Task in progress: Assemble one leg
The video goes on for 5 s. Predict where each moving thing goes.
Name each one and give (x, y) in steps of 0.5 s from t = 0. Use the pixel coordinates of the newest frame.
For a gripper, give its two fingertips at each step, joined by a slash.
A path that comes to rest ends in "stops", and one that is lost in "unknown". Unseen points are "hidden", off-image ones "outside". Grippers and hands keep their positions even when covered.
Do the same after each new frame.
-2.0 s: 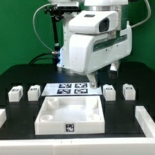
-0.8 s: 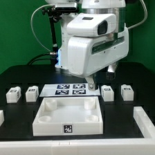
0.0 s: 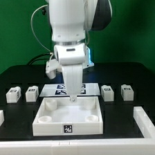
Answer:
white square tabletop: (69, 116) (69, 116) (72, 117) (81, 118) (90, 120) (101, 124) (105, 125) stops
white two-finger robot gripper: (73, 102)/(74, 89) (70, 107)/(71, 98) (73, 104)/(73, 101) (78, 105)/(78, 102) (86, 107)/(85, 104) (96, 112)/(95, 108) (100, 114)/(99, 109) (99, 118)/(97, 106) (100, 112)/(100, 97) (110, 99)/(120, 86) (117, 93)/(140, 83)

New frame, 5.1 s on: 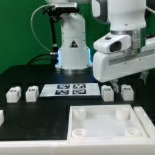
white table leg with tags: (127, 93) (127, 93) (127, 93) (127, 93) (127, 93) (128, 92) (130, 90) (126, 80) (126, 71) (125, 72) (130, 73)
white two-finger robot gripper: (117, 92)/(143, 84) (118, 89)/(147, 86) (122, 91)/(153, 88) (123, 93)/(154, 91) (123, 96)/(154, 93) (123, 96)/(150, 94) (125, 93)/(136, 93) (120, 82)/(133, 81) (119, 72)/(134, 70) (118, 69)/(134, 66) (121, 67)/(139, 64)

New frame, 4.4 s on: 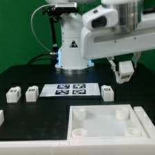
white table leg with tags: (124, 72) (129, 73) (134, 74) (135, 83) (136, 93) (135, 103) (134, 113) (133, 116) stops
white two-finger robot gripper: (117, 70)/(133, 67) (121, 68)/(138, 64) (124, 65)/(142, 61) (126, 73)/(144, 69) (126, 84)/(144, 80) (125, 94)/(143, 90) (125, 105)/(142, 101) (118, 109)/(146, 102) (116, 109)/(148, 102) (116, 108)/(151, 102) (116, 110)/(149, 103)

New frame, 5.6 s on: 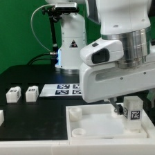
white square tabletop: (103, 125) (108, 124) (108, 122) (107, 124) (107, 124) (107, 124) (109, 125) stops
white table leg with tags: (133, 116) (134, 116) (139, 116) (136, 118) (135, 118) (135, 118) (136, 118) (137, 119) stops
white two-finger robot gripper: (121, 113)/(148, 107) (124, 111)/(143, 112) (132, 109)/(142, 118) (129, 108)/(147, 120) (123, 111)/(150, 116) (118, 115)/(153, 112) (127, 112)/(145, 116) (132, 112)/(142, 120) (124, 110)/(150, 118) (119, 114)/(154, 113) (124, 113)/(150, 115)

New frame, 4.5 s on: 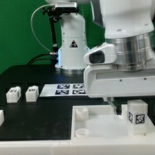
white two-finger robot gripper: (119, 114)/(154, 113) (124, 113)/(150, 115) (128, 111)/(145, 117) (128, 111)/(146, 117) (125, 111)/(151, 116) (121, 114)/(154, 113) (121, 116)/(150, 112) (127, 113)/(144, 116) (132, 112)/(140, 121) (133, 112)/(136, 123) (132, 112)/(135, 124)

